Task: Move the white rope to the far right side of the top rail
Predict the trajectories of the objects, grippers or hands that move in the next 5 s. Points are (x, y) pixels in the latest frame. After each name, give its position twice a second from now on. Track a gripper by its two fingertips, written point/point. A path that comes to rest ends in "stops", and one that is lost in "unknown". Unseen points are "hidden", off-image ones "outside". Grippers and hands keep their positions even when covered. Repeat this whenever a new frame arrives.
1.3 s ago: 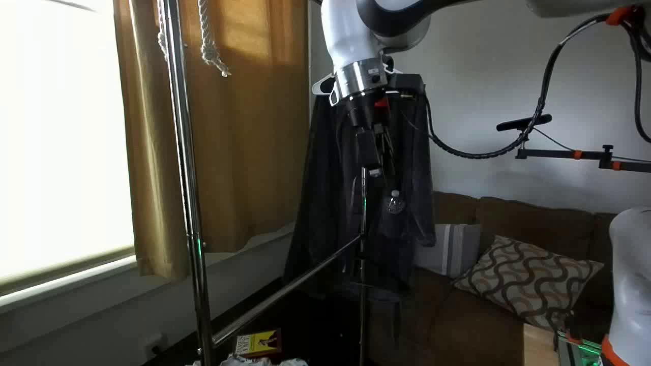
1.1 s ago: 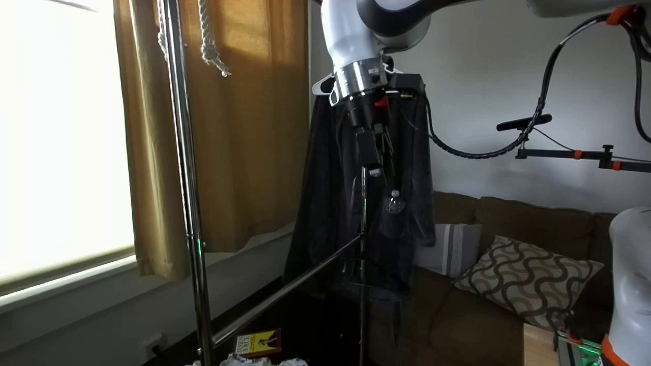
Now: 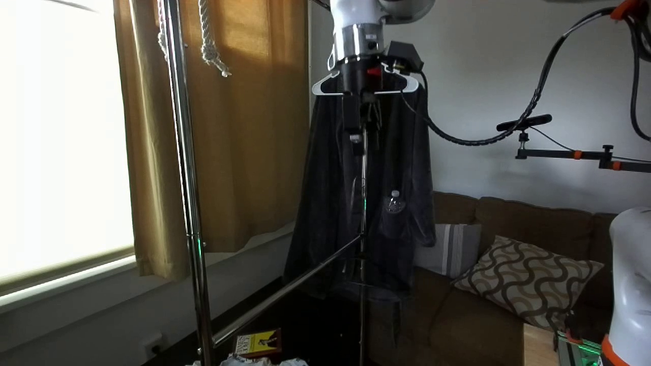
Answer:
gripper: (373, 148)/(360, 153) (361, 55)/(340, 43) outside outside outside outside outside outside outside outside outside

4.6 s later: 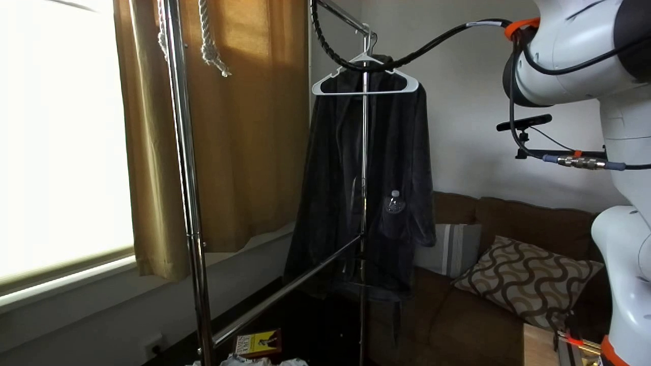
white rope: (193, 28) (193, 28) (228, 25) (266, 22) (296, 20) (305, 22) (322, 28) (336, 35) (350, 42) (361, 49) (359, 54)
gripper: outside outside outside outside outside outside outside (355, 19)/(352, 18) (363, 19)/(360, 18) (382, 23)/(379, 21) (374, 27)/(371, 25)

